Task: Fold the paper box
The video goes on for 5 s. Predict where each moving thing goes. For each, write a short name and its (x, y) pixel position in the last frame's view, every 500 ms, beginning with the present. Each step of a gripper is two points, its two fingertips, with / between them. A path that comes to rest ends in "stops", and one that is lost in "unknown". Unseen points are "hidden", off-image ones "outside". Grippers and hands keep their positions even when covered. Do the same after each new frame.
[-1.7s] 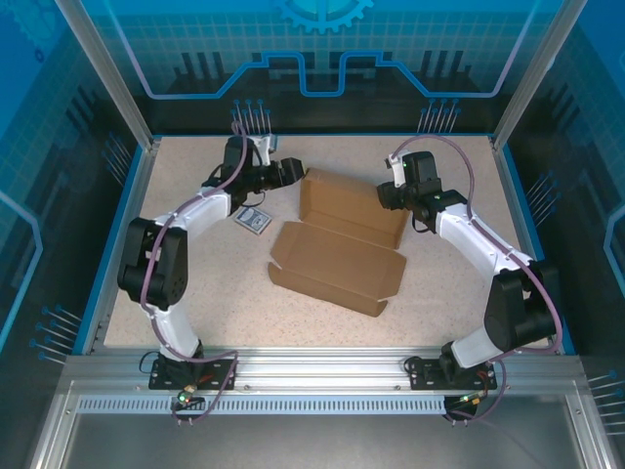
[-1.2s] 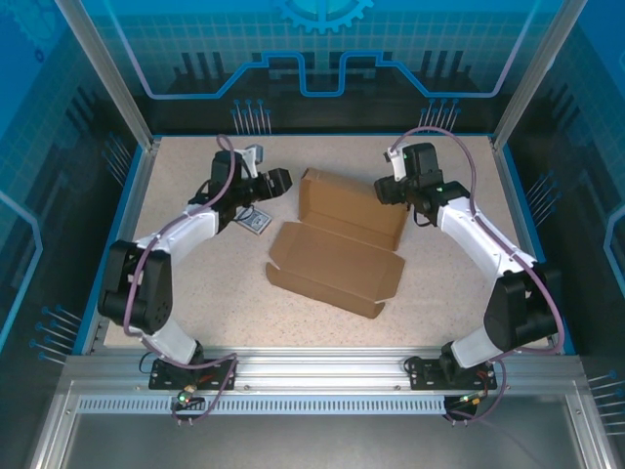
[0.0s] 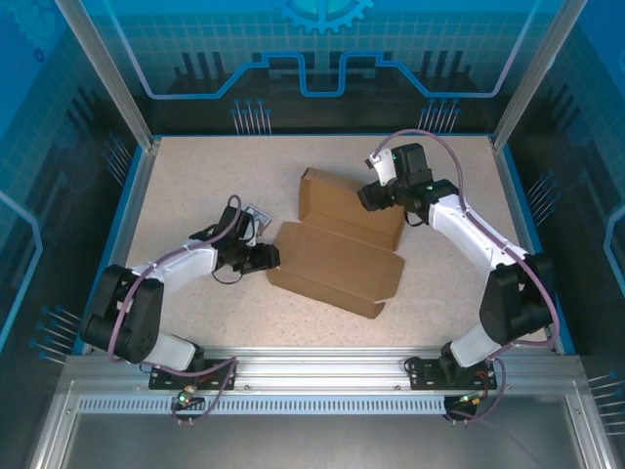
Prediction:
brown cardboard box: (338, 242) (344, 239) (352, 224) (356, 212) (355, 206) (356, 202) (353, 197) (351, 191) (352, 190) (357, 190) (362, 199)
robot's left gripper: (263, 265)/(277, 262) (275, 267)/(278, 267) (284, 240)/(284, 240) (286, 222)/(287, 222) (288, 215)/(290, 215) (290, 213)/(291, 212) (292, 214)/(294, 213) (300, 218)/(303, 216) (314, 222)/(319, 219) (330, 231)/(337, 225) (332, 231)/(342, 226)
robot's right gripper: (364, 194)/(386, 181) (364, 194)/(386, 182) (368, 191)/(391, 177) (339, 209)/(357, 190) (328, 247)/(343, 225) (330, 264)/(345, 251) (350, 255)/(367, 251) (364, 228)/(383, 230) (370, 210)/(390, 215) (389, 200)/(400, 205) (412, 197)/(415, 198)

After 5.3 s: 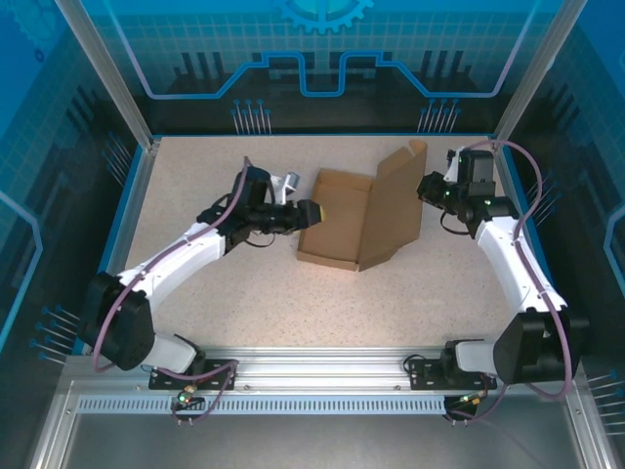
brown cardboard box: (364, 212) (357, 211) (360, 210) (360, 210) (358, 211) (356, 211) (356, 211) (356, 211) (356, 211) (356, 208) (356, 202)
deck of playing cards: (253, 219) (253, 219) (255, 219) (263, 213) (266, 213) (265, 212) (298, 211) (319, 217) (322, 223) stops
robot's left gripper: (312, 221)/(324, 216) (239, 215)/(262, 207) (243, 225)/(265, 216) (252, 212)/(275, 206) (251, 216)/(276, 213) (254, 214)/(274, 213) (292, 204)/(312, 207) (311, 218)/(330, 222) (310, 218)/(333, 223) (308, 209)/(334, 214) (273, 205)/(299, 205)
robot's right gripper: (421, 186)/(423, 187) (415, 183)/(416, 184) (414, 180)/(415, 180) (413, 179)/(415, 180) (411, 181)/(413, 182) (411, 182)/(413, 183) (411, 182)/(413, 182) (411, 182)/(412, 182) (410, 182)/(412, 182) (412, 180)/(413, 180) (396, 156)/(399, 156)

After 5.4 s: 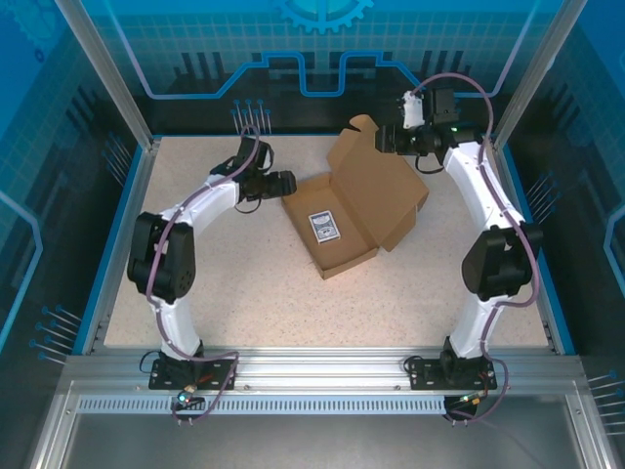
brown cardboard box: (356, 197) (358, 199) (360, 200) (362, 202) (362, 202) (362, 202) (362, 202) (361, 201) (358, 199) (355, 184) (354, 183)
deck of playing cards: (324, 227) (327, 230) (331, 234) (347, 242) (353, 244) (353, 244) (353, 244) (352, 244) (351, 243) (347, 229) (347, 228)
robot's left gripper: (264, 191)/(289, 187) (281, 183)/(302, 179) (289, 203)/(307, 198) (298, 238)/(317, 236) (279, 203)/(302, 201) (286, 157)/(306, 159) (301, 152)/(312, 155) (309, 156)/(312, 157) (308, 155)/(308, 155) (300, 146)/(300, 146) (300, 147)/(300, 147)
robot's right gripper: (377, 142)/(394, 142) (368, 174)/(388, 170) (363, 235)/(382, 231) (381, 253)/(401, 253) (420, 200)/(443, 202) (422, 180)/(441, 181) (422, 176)/(431, 176) (424, 178)/(425, 178) (416, 169)/(416, 169) (408, 150)/(417, 150) (410, 161)/(425, 158)

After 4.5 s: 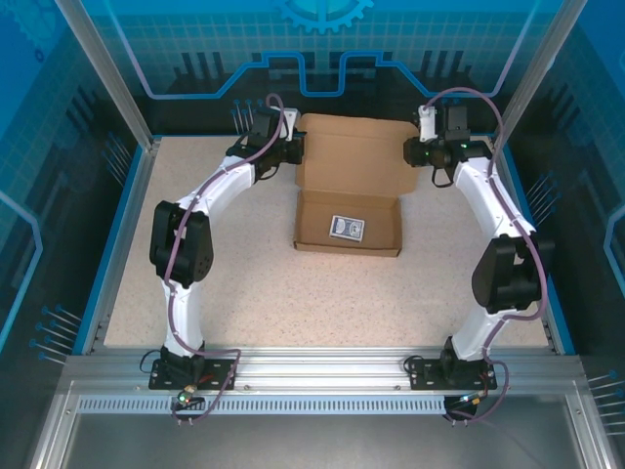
brown cardboard box: (355, 184) (354, 183) (353, 182) (352, 181) (351, 181) (352, 186) (352, 195) (352, 203) (353, 214) (355, 225) (341, 205)
deck of playing cards: (347, 229) (347, 228) (348, 227) (349, 225) (351, 222) (356, 224) (353, 230) (351, 237) (352, 244) (353, 254) (341, 235)
robot's left gripper: (300, 146)/(300, 146) (300, 147)/(300, 147) (299, 147)/(299, 147) (297, 147)/(297, 147) (294, 158)/(297, 158) (297, 176)/(298, 176) (298, 180)/(299, 180) (298, 188)/(299, 188) (299, 198)/(299, 198) (298, 208)/(299, 208) (290, 201)/(290, 201)
robot's right gripper: (408, 150)/(416, 150) (410, 160)/(426, 158) (409, 160)/(413, 160) (407, 152)/(407, 152) (400, 153)/(401, 153) (400, 154)/(400, 154) (401, 164)/(401, 164) (402, 179)/(402, 179) (403, 189)/(403, 189) (405, 200)/(405, 200) (398, 194)/(398, 194)

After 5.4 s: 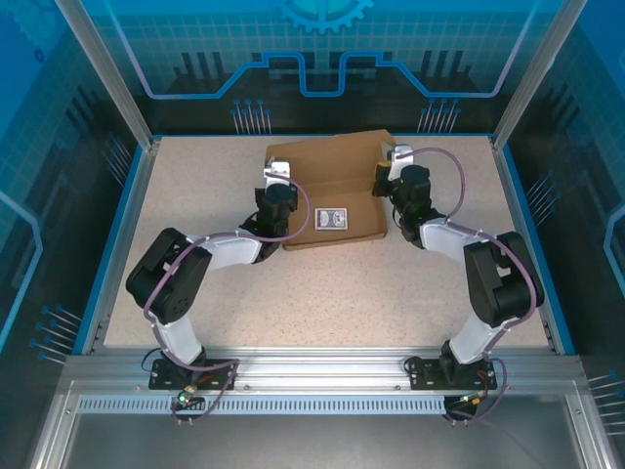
brown cardboard box: (331, 190) (334, 198) (335, 203) (336, 204) (337, 204) (338, 204) (339, 204) (339, 204) (340, 203) (334, 200) (335, 198)
deck of playing cards: (331, 219) (334, 225) (335, 230) (335, 231) (336, 231) (337, 231) (339, 231) (339, 231) (340, 230) (333, 226) (334, 223)
robot's left gripper: (277, 176)/(277, 176) (279, 186)/(281, 186) (280, 189)/(281, 189) (282, 189)/(282, 189) (282, 189)/(283, 189) (279, 189)/(284, 190) (260, 188)/(283, 193) (267, 179)/(282, 184) (280, 183)/(282, 184) (278, 179)/(278, 179) (281, 176)/(281, 176)
robot's right gripper: (381, 164)/(381, 164) (383, 174)/(383, 174) (381, 181)/(394, 177) (392, 174)/(412, 166) (391, 174)/(397, 170) (393, 174)/(393, 174) (394, 174)/(395, 174) (395, 173)/(395, 173) (395, 173)/(396, 173) (391, 173)/(391, 173) (388, 169)/(388, 169)

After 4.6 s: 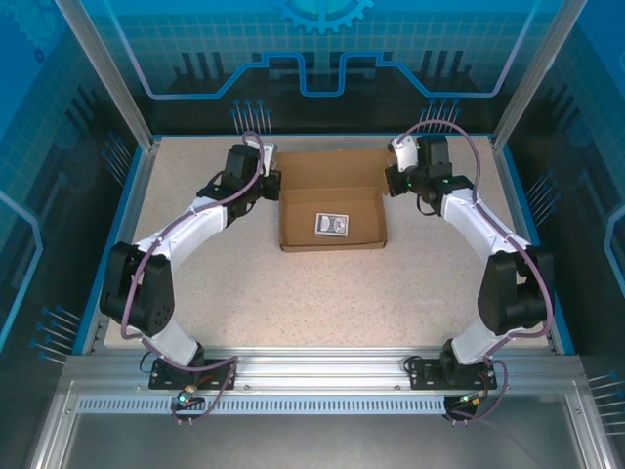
brown cardboard box: (332, 199) (336, 197) (336, 209) (335, 220) (335, 230) stops
deck of playing cards: (331, 225) (335, 223) (334, 227) (333, 232) (332, 235) (331, 236) (332, 237) (332, 238) (333, 238) (333, 238) hidden
robot's left gripper: (276, 177)/(277, 177) (282, 178)/(282, 178) (284, 191)/(284, 191) (281, 206)/(282, 206) (279, 224)/(281, 224) (271, 231)/(286, 231) (261, 209)/(287, 213) (301, 168)/(323, 171) (317, 204)/(335, 206) (315, 215)/(333, 217) (314, 219)/(331, 220)
robot's right gripper: (388, 172)/(388, 172) (387, 169)/(388, 169) (386, 178)/(386, 178) (386, 195)/(386, 195) (387, 216)/(387, 216) (388, 219)/(388, 219) (389, 219)/(389, 219) (389, 219)/(389, 219) (388, 223)/(392, 222) (387, 233)/(402, 231) (382, 223)/(400, 219)

